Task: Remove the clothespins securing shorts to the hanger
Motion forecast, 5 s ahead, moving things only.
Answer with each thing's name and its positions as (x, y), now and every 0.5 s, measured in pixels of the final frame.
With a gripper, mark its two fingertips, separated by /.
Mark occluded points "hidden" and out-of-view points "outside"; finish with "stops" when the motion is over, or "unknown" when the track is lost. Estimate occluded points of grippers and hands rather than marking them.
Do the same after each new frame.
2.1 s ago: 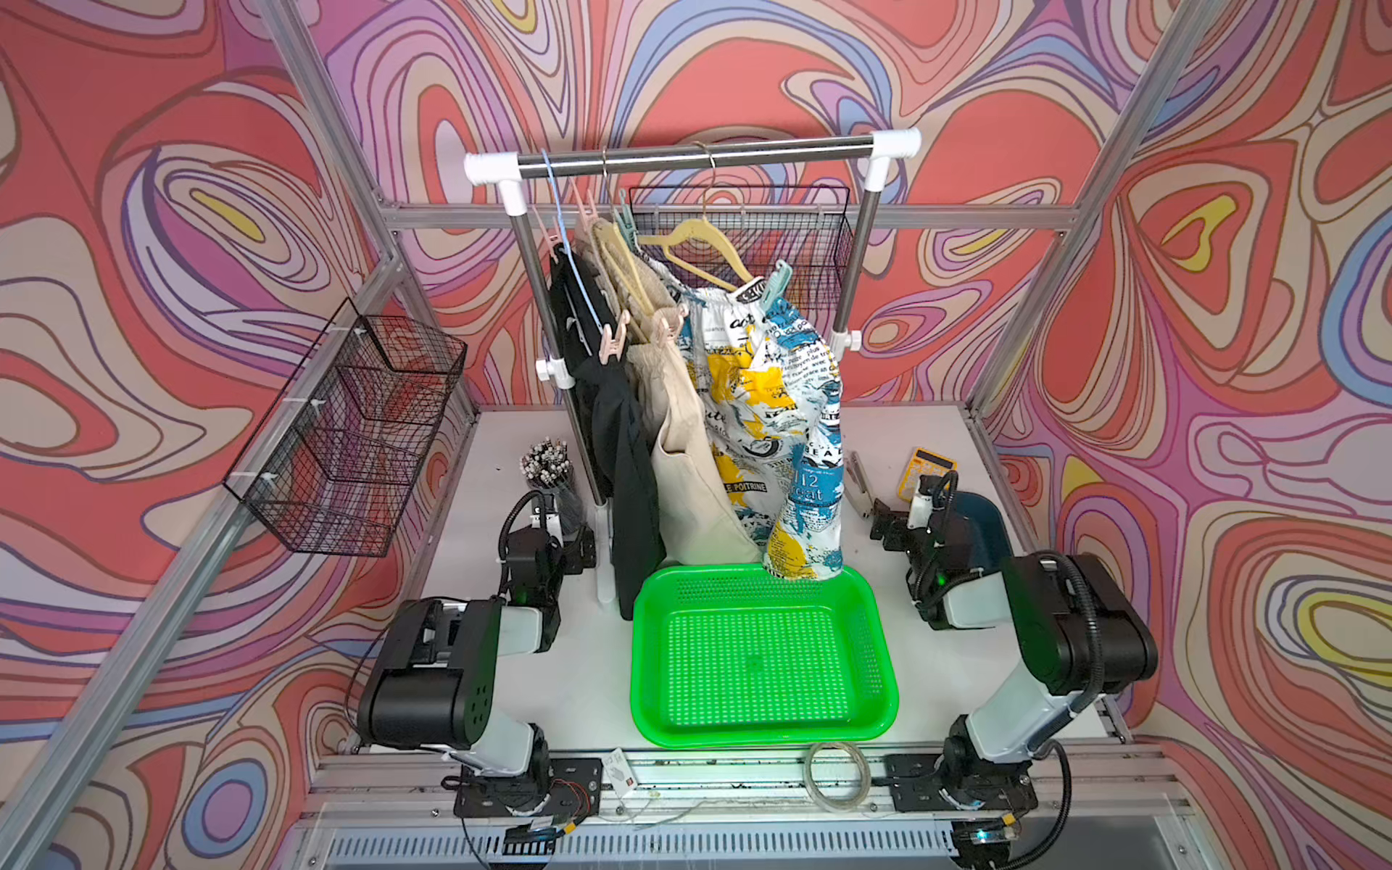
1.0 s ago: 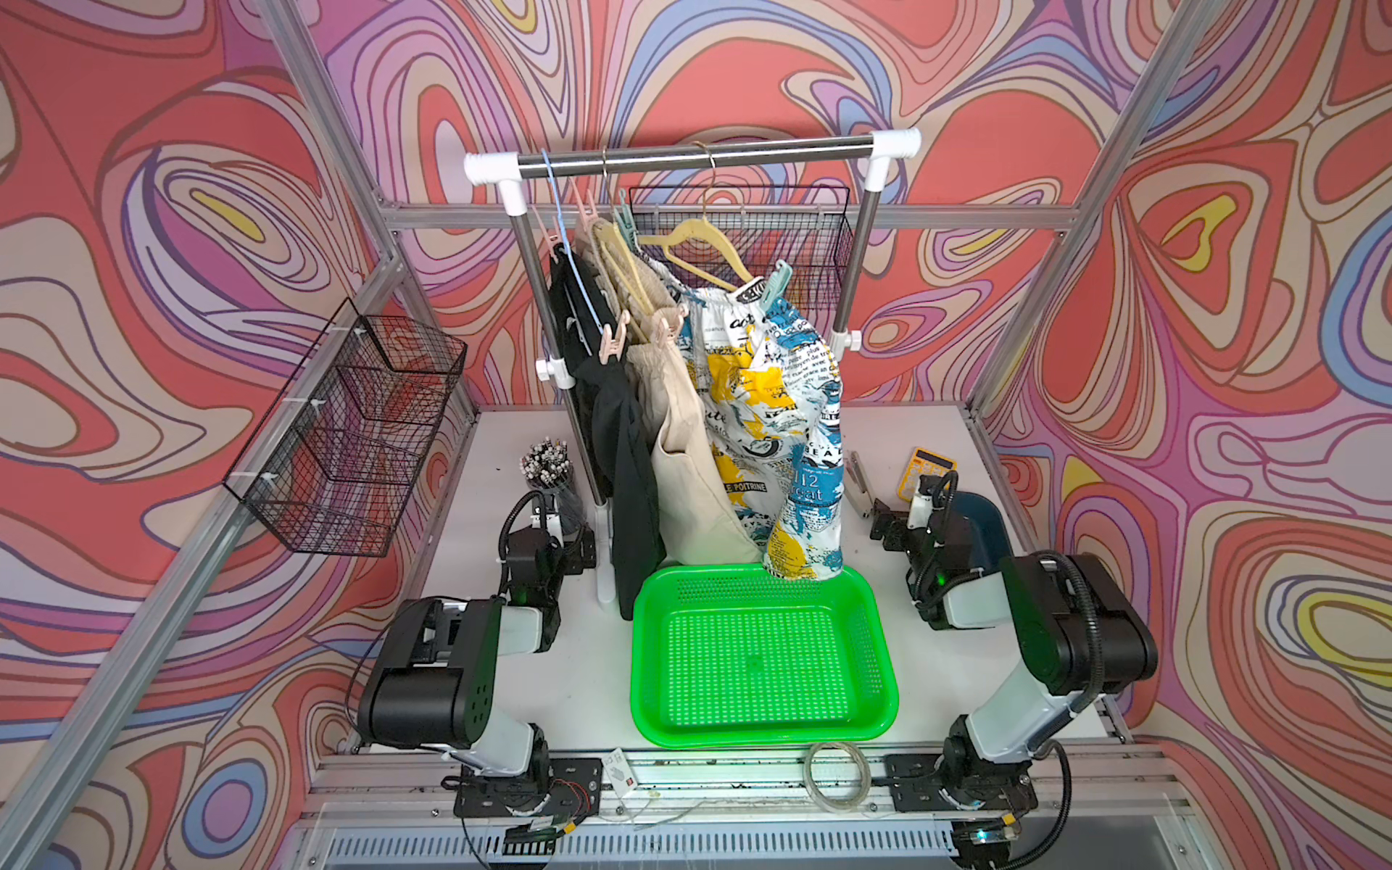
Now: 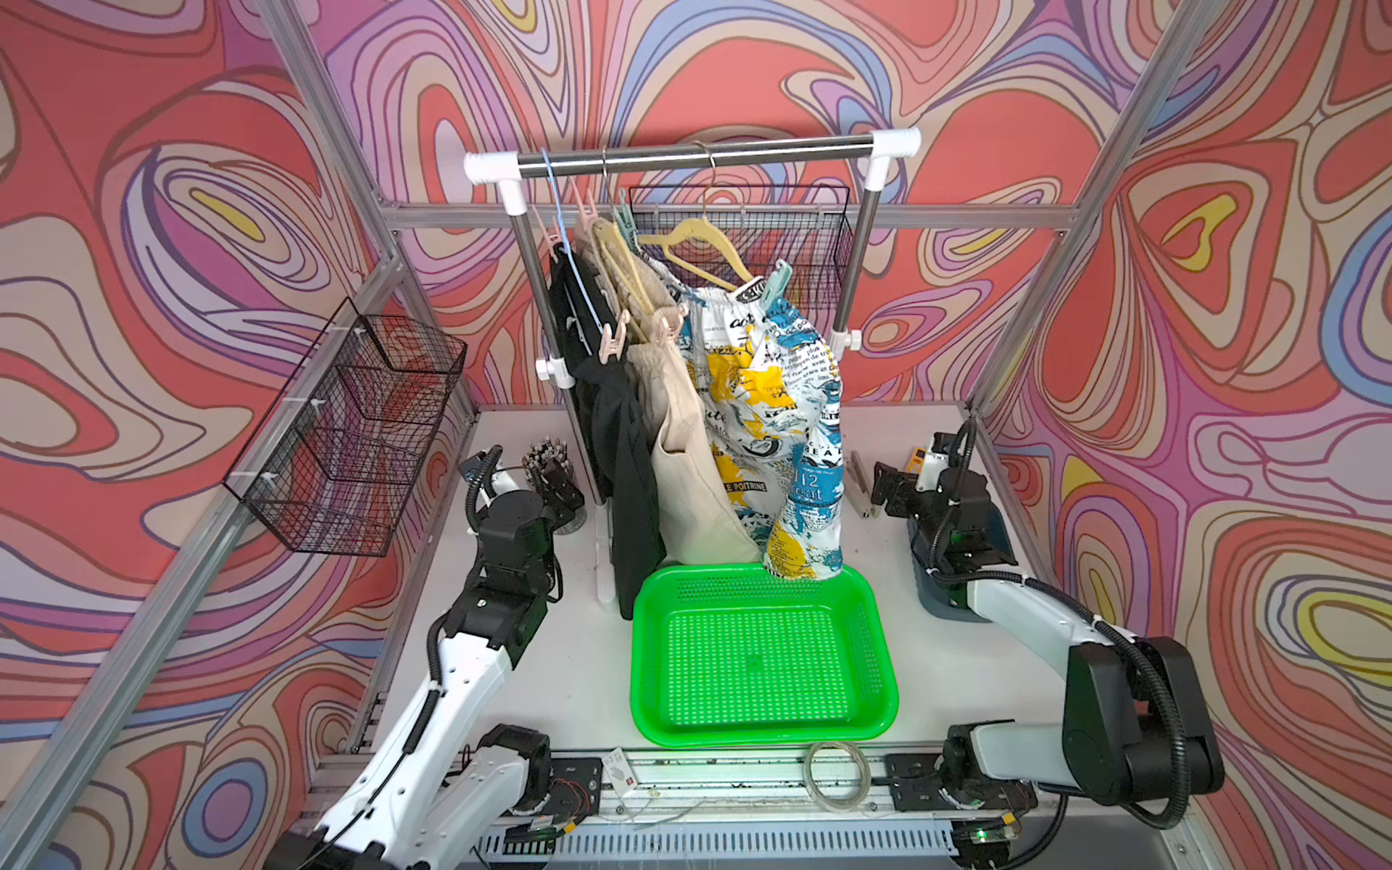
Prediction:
pink clothespin: (552, 228) (552, 228) (552, 228) (552, 228) (553, 228) (563, 227) (596, 222) (598, 222) (598, 225) (598, 228) hidden
robot's left gripper: (505, 490)/(553, 462) (482, 521)/(520, 482) (565, 433)/(615, 413) (566, 341)/(625, 331) (615, 370)/(663, 370) (611, 375)/(639, 374) (589, 376)/(596, 376) (591, 376)/(595, 376) (581, 367)/(586, 368) (571, 354)/(595, 355) (515, 315)/(569, 311)
robot's right gripper: (877, 466)/(926, 473) (881, 481)/(931, 491) (881, 486)/(930, 497) (879, 486)/(928, 497) (873, 494)/(921, 505) stops

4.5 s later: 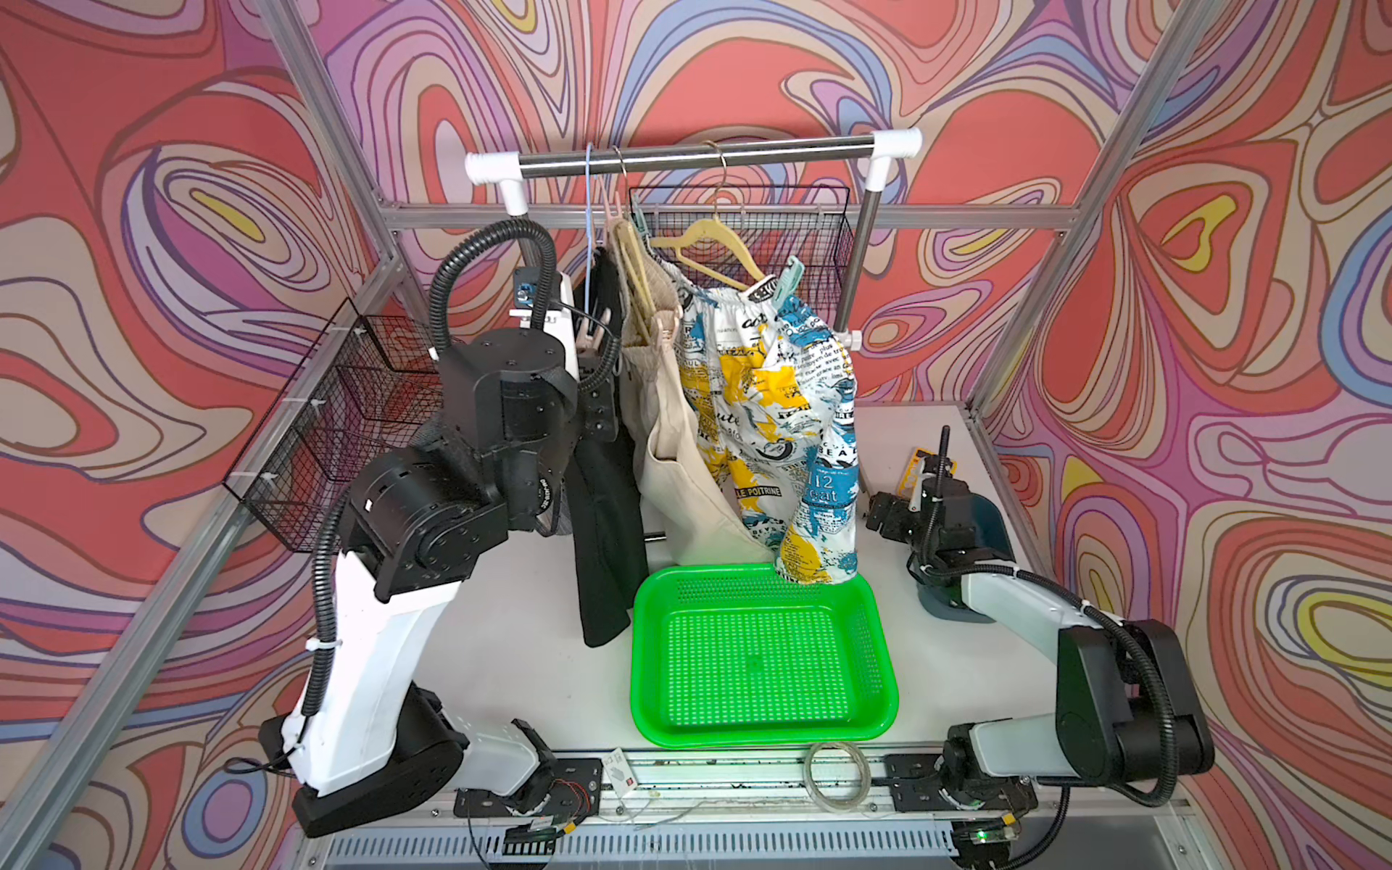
light blue hanger: (589, 270) (596, 270) (602, 270) (602, 270) (602, 270) (601, 270) (600, 270) (583, 252) (559, 244) (548, 272) (534, 301)
black shorts: (602, 457) (614, 448) (626, 439) (624, 428) (629, 428) (623, 427) (618, 426) (596, 413) (587, 405) (581, 445) (572, 482)
pink clothespin: (598, 228) hidden hidden (570, 220) (572, 220) (581, 213) (589, 207) (589, 189) (574, 174) (568, 204) (562, 229)
pale pink clothespin: hidden hidden hidden (637, 346) (642, 346) (632, 349) (622, 352) (602, 352) (583, 352) (566, 391) (542, 432)
robot's left gripper: (571, 354)/(595, 355) (515, 315)/(569, 311) (608, 318)/(651, 315) (564, 293)/(606, 284) (593, 297)/(624, 290) (608, 295)/(627, 290) (612, 288)/(614, 288) (596, 275)/(598, 274) (578, 264)/(580, 263) (556, 300)/(558, 299) (563, 346)/(565, 345)

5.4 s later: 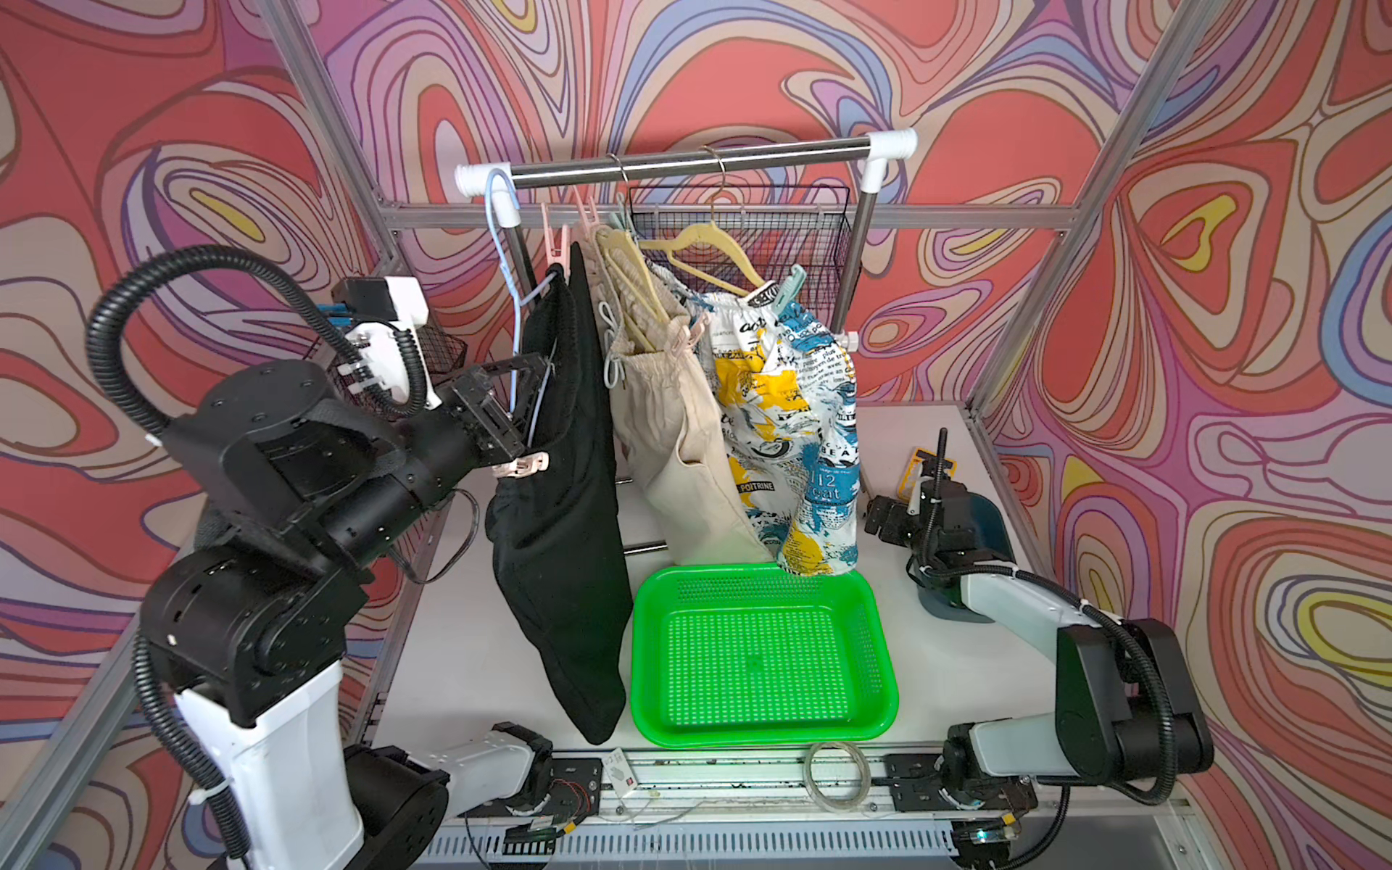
light blue hanger: (522, 326) (513, 383) (631, 359) (658, 372) (684, 385) (711, 398) (739, 425) (709, 422) (745, 445) (753, 460) (739, 533)
black shorts: (563, 509) (548, 561) (626, 500) (661, 503) (696, 506) (731, 509) (757, 546) (804, 531) (779, 565) (761, 562) (747, 608)
pink clothespin: (557, 248) (574, 276) (724, 261) (763, 280) (803, 299) (842, 318) (890, 337) (921, 306) (902, 372) (879, 405) (850, 485)
pale pink clothespin: (520, 465) (476, 561) (539, 509) (560, 507) (581, 505) (602, 502) (625, 536) (585, 556) (622, 553) (642, 547) (636, 606)
beige shorts: (676, 422) (676, 422) (679, 409) (673, 405) (667, 400) (661, 396) (650, 397) (659, 401) stops
robot's left gripper: (539, 361)/(541, 360) (530, 424)/(531, 424) (626, 397)/(627, 398) (658, 395)/(658, 396) (709, 347)/(709, 347) (701, 425)/(701, 425) (742, 462)/(741, 463) (704, 464)/(703, 465) (730, 473)/(729, 475) (743, 480)/(743, 481) (720, 566)/(720, 566)

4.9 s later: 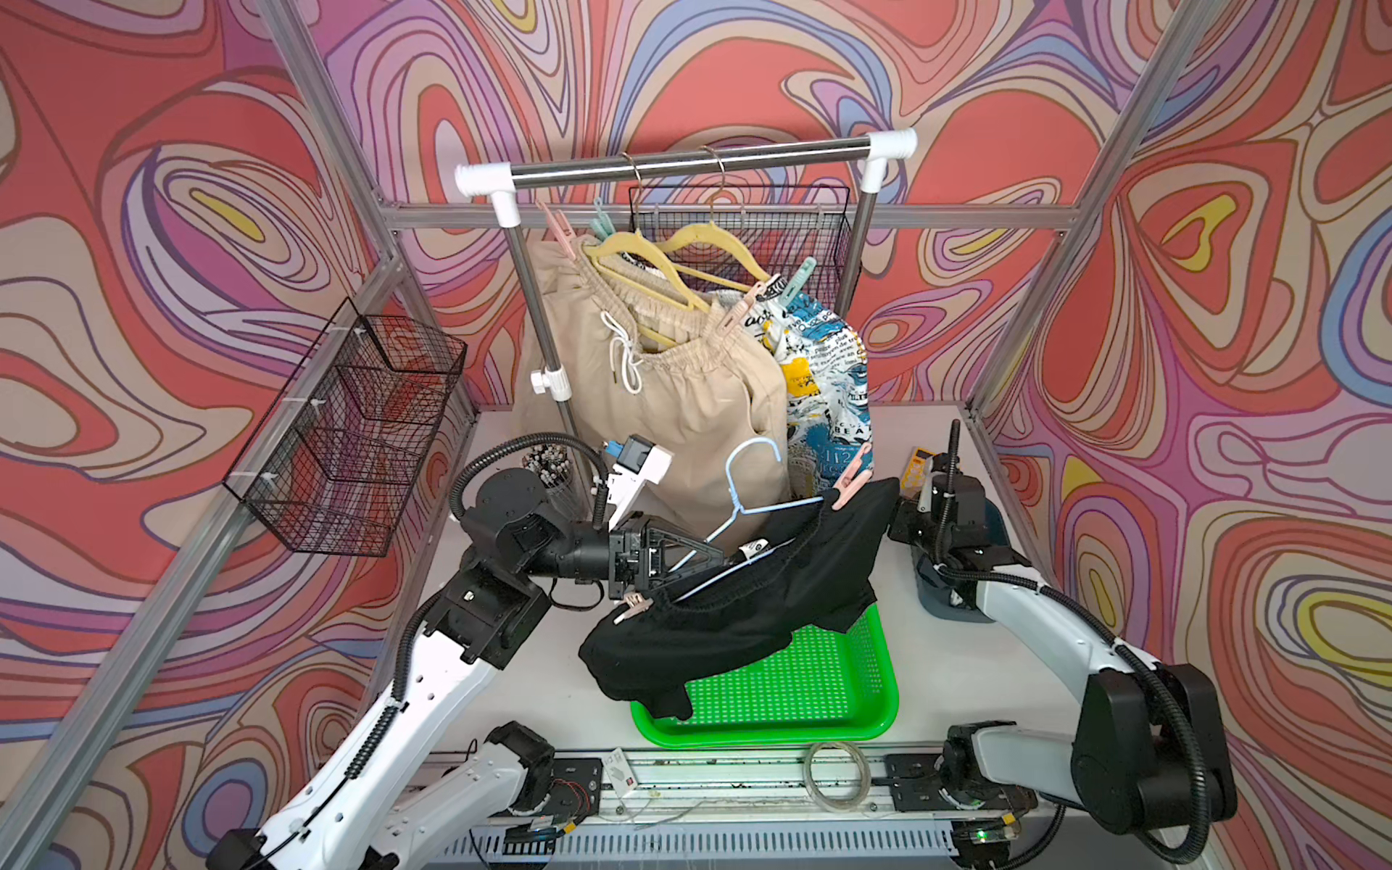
light blue hanger: (735, 531) (753, 544) (755, 537) (754, 547) (753, 556) stops
black shorts: (748, 605) (744, 622) (748, 622) (744, 626) stops
pink clothespin: (850, 481) (848, 500) (855, 505) (855, 513) (855, 522) (856, 530) stops
pale pink clothespin: (631, 607) (657, 602) (661, 587) (655, 593) stops
robot's left gripper: (721, 555)/(721, 555) (736, 565)/(736, 565) (739, 558)/(738, 558) (737, 565)/(736, 566) (733, 575)/(732, 576) stops
robot's right gripper: (877, 502)/(925, 515) (892, 473)/(941, 484) (912, 488)/(960, 494) (874, 515)/(902, 505) (864, 549)/(882, 526) (860, 546)/(873, 517) (871, 552)/(886, 513) (860, 555)/(873, 520) stops

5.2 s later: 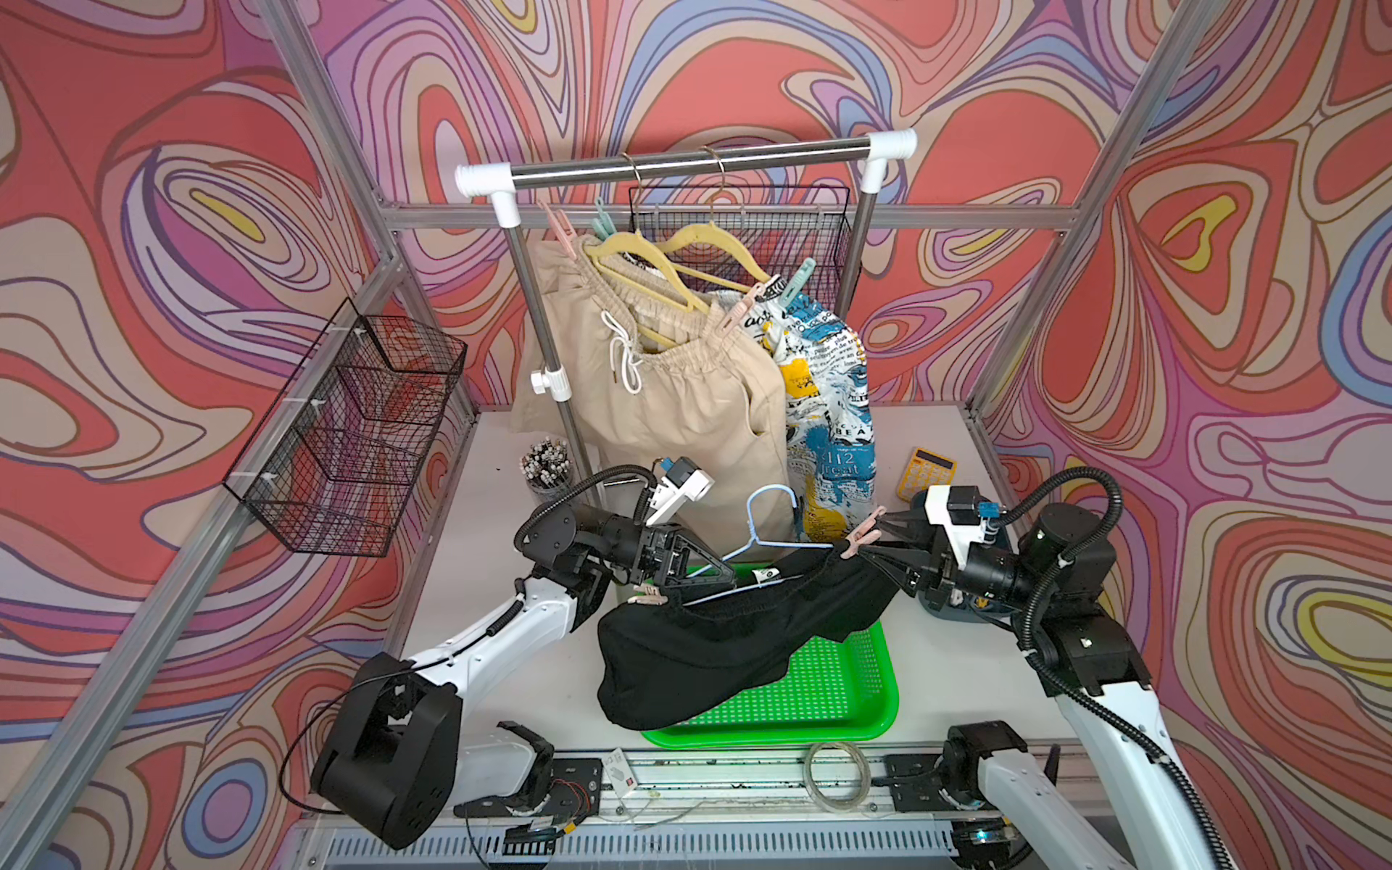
pink clothespin: (861, 535) (861, 533) (857, 529) (857, 526) (858, 529) (859, 529) (860, 522) (863, 513) (863, 507) (885, 474) (932, 464)
robot's right gripper: (859, 547)/(867, 521) (860, 539)/(869, 514) (859, 534)/(864, 512) (854, 534)/(857, 513) (857, 533)/(857, 523) (856, 533)/(857, 523) (858, 523)/(859, 515) (859, 508)/(859, 501) (860, 509)/(859, 503) (870, 471)/(872, 466) (932, 446)/(938, 445)

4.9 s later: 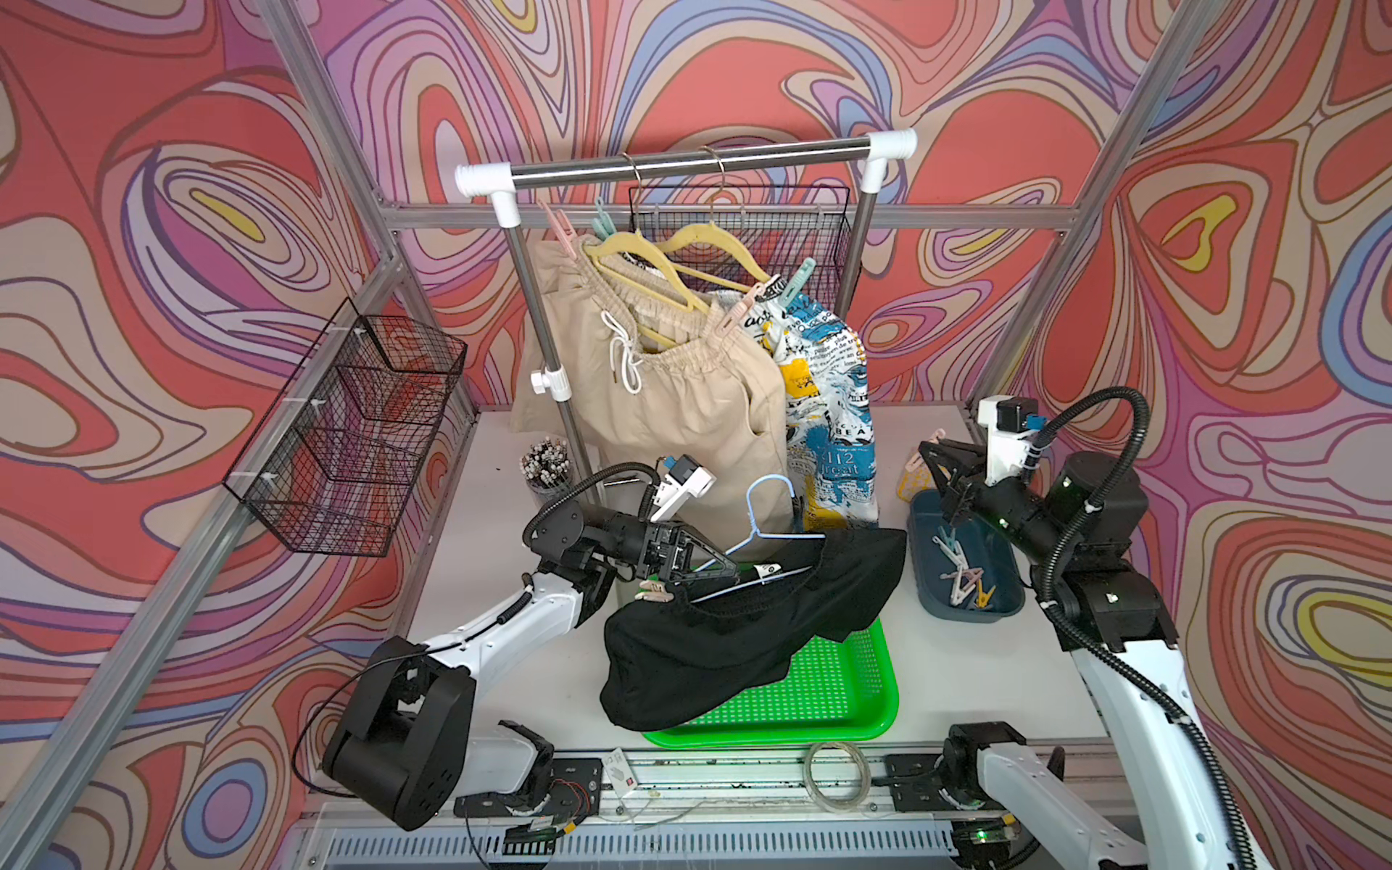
light blue hanger: (753, 552) (753, 552) (753, 552) (753, 552) (753, 552) (757, 548) (779, 544) (792, 544) stops
pink clothespin: (927, 452) (953, 511) (959, 559) (952, 560) (945, 561) (944, 561) (944, 561) (944, 561) hidden hidden hidden
pale pink clothespin: (653, 592) (653, 592) (653, 592) (653, 592) (653, 592) (657, 585) (676, 574) (689, 570) stops
robot's left gripper: (734, 571)/(734, 571) (734, 571)/(734, 571) (734, 571)/(734, 571) (735, 570)/(734, 570) (735, 570)/(734, 570) (738, 566)/(738, 566) (760, 560)/(759, 560) (772, 558)/(772, 558) stops
robot's right gripper: (922, 445)/(928, 443) (951, 498)/(957, 500) (970, 547)/(975, 549) (960, 551)/(970, 557) (961, 533)/(991, 549) (970, 468)/(1000, 478) (932, 477)/(949, 466) (910, 523)/(917, 494) (797, 539)/(804, 510) (783, 523)/(787, 506) (786, 520)/(786, 520)

